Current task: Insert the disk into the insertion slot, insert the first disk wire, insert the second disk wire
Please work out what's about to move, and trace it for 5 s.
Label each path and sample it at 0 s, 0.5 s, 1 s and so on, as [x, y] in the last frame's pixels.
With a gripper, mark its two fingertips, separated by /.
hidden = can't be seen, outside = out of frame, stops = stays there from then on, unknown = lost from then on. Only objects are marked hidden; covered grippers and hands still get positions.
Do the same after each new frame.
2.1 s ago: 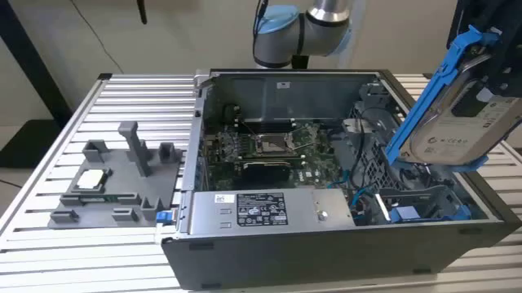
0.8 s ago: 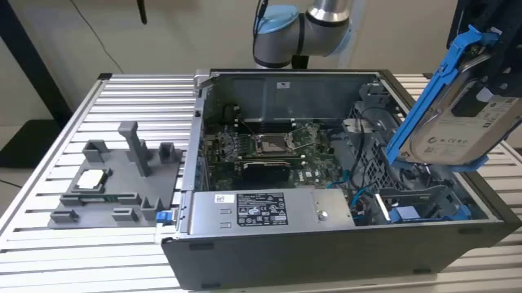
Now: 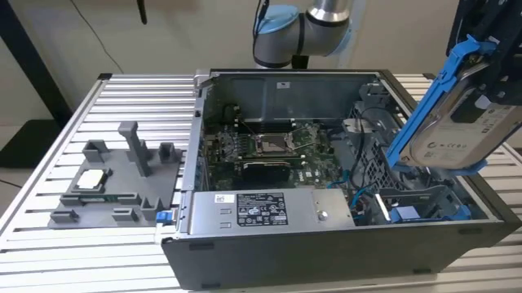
hard disk in blue caddy: [471, 113] [469, 117] [467, 122] [466, 126] [465, 130] [463, 132] [461, 133] [458, 137] [456, 141] [453, 145] [451, 149]
gripper: [448, 107]/[460, 120] [448, 111]/[459, 125] [447, 115]/[458, 129] [446, 120]/[457, 133] [445, 124]/[456, 138] [445, 125]/[456, 138] [442, 129]/[453, 142] [442, 132]/[453, 145] [441, 136]/[452, 149] [441, 139]/[452, 152] [438, 144]/[448, 157]

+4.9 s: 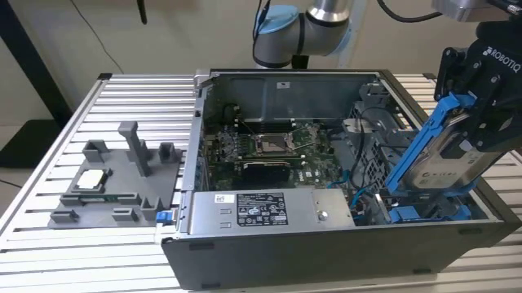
hard disk in blue caddy: [451, 148] [448, 152] [446, 156] [443, 160] [441, 164] [440, 166] [424, 187] [403, 214] stops
gripper: [439, 143]/[449, 156] [435, 148]/[445, 161] [432, 153]/[442, 166] [429, 157]/[439, 171] [426, 162]/[435, 175] stops

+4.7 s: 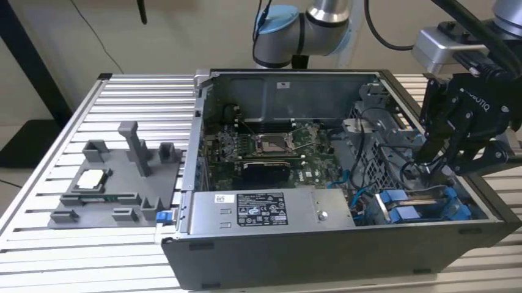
gripper: [423, 161]/[435, 179] [423, 160]/[435, 179] [422, 156]/[435, 174] [416, 148]/[428, 165] [419, 145]/[430, 162] [420, 145]/[431, 161] [416, 143]/[427, 159] [416, 145]/[426, 158] stops

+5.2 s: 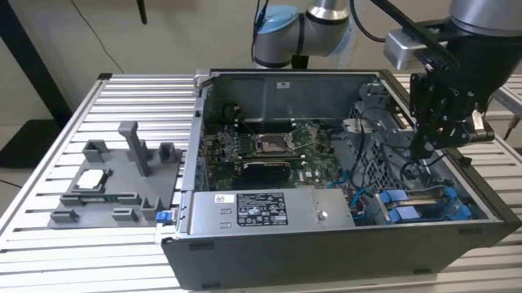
black disk cable: [395, 149] [396, 149] [396, 149] [397, 149] [398, 149] [400, 150] [401, 151] [403, 152] [405, 153] stops
gripper: [417, 150]/[422, 157] [423, 154]/[426, 158] [428, 156]/[432, 160] [428, 156]/[431, 160] [427, 158]/[430, 162] [433, 162]/[436, 167] [437, 166]/[440, 171] [434, 170]/[438, 174] [434, 174]/[437, 179] [436, 179]/[439, 184] [435, 180]/[439, 184]

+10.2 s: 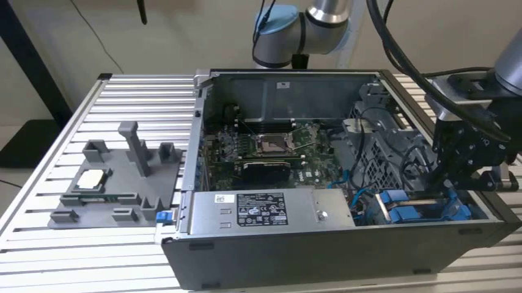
gripper: [435, 184]/[438, 189] [435, 185]/[438, 190] [434, 186]/[437, 191] [433, 187]/[436, 192] [436, 179]/[441, 188] [442, 171]/[447, 181] [445, 165]/[451, 175] [444, 162]/[450, 172] [446, 160]/[452, 169] [447, 159]/[453, 168] [450, 155]/[456, 164]

